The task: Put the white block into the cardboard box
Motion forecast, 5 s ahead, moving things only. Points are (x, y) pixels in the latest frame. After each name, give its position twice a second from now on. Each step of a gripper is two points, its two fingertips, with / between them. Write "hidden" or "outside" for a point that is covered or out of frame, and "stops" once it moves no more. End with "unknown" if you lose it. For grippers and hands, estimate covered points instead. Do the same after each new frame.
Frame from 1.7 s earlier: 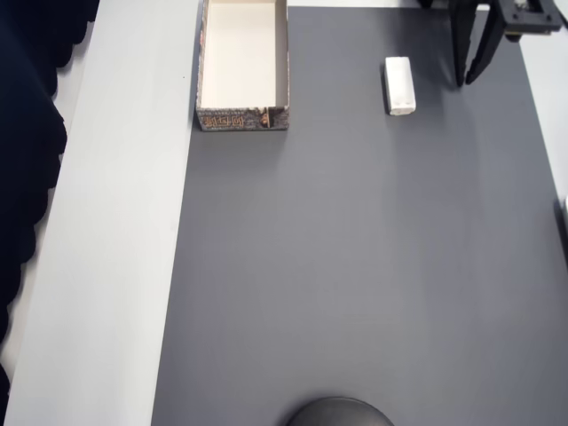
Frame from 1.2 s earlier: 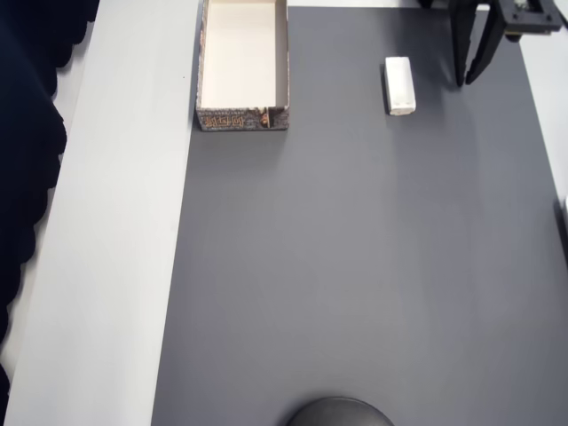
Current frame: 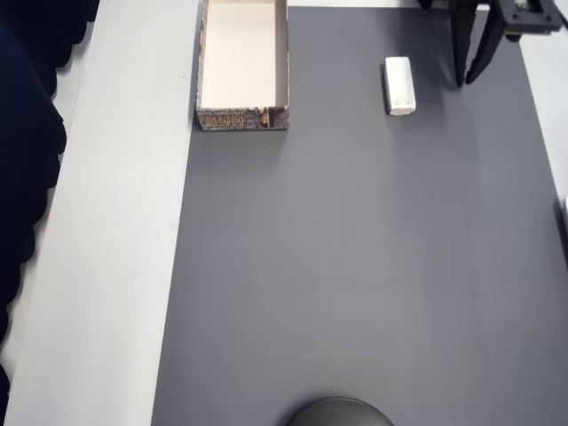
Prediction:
black gripper: (460, 85)/(468, 83) (460, 85)/(468, 83) (456, 75)/(464, 73) (444, 51)/(452, 49) (428, 48)/(436, 47) (415, 57)/(423, 55) (404, 67)/(412, 65) (397, 72)/(405, 69) (391, 74)/(412, 73) (387, 73)/(422, 73) (386, 73)/(430, 71)

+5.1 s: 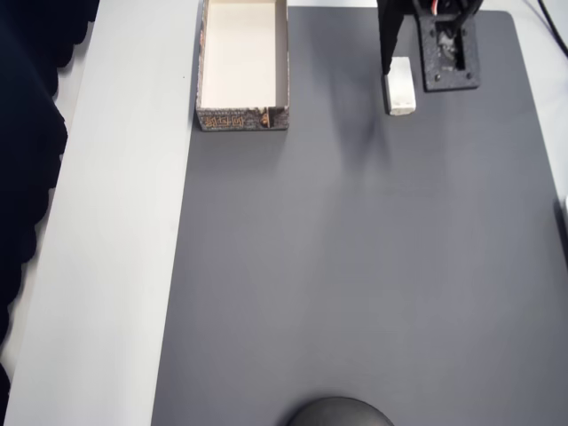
white block: (400, 85) (400, 85) (400, 85) (400, 85) (400, 85) (400, 85) (402, 84) (398, 73) (388, 51) (377, 28) (334, 32)
black gripper: (385, 75)/(429, 73) (383, 81)/(426, 78) (381, 88)/(424, 84) (381, 89)/(424, 86) (381, 91)/(424, 88) (380, 92)/(421, 88) (385, 90)/(417, 88) (382, 78)/(412, 77) (371, 53)/(401, 54) (359, 29)/(391, 32) (317, 33)/(348, 36)

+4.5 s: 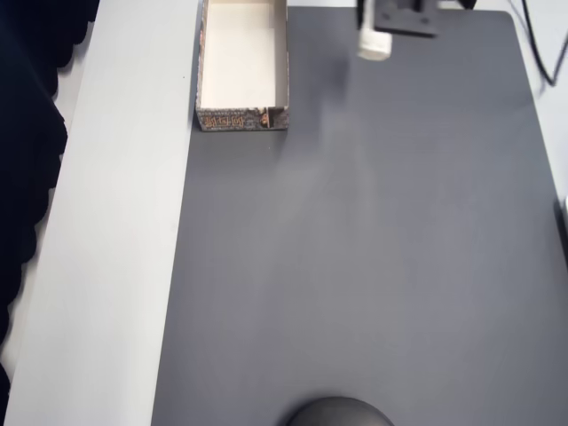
white block: (377, 28) (334, 32) (291, 36) (248, 40) (247, 54) (246, 65) stops
black gripper: (359, 29)/(391, 32) (317, 33)/(348, 36) (274, 37)/(304, 40) (232, 41)/(261, 44) (231, 54)/(260, 58) (231, 66)/(259, 69) (231, 70)/(261, 72) (229, 69)/(269, 67) (227, 55)/(277, 54) (233, 29)/(285, 30) (256, 7)/(299, 13)

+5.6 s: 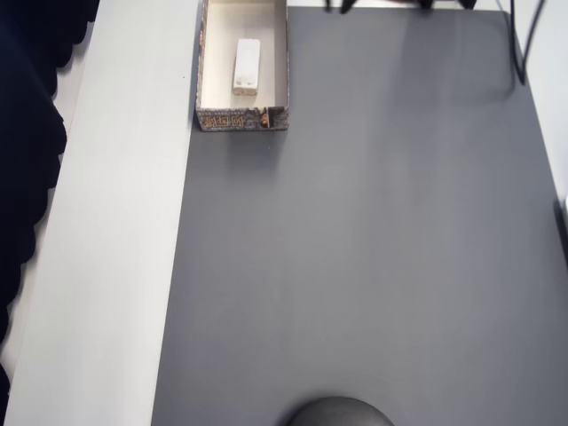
black gripper: (328, 11)/(343, 12) (413, 24)/(423, 23) (466, 33)/(476, 31) (475, 48)/(484, 46) (481, 62)/(490, 59) (477, 68)/(486, 65) (475, 75)/(484, 73) (466, 81)/(475, 78) (460, 84)/(469, 82) stops

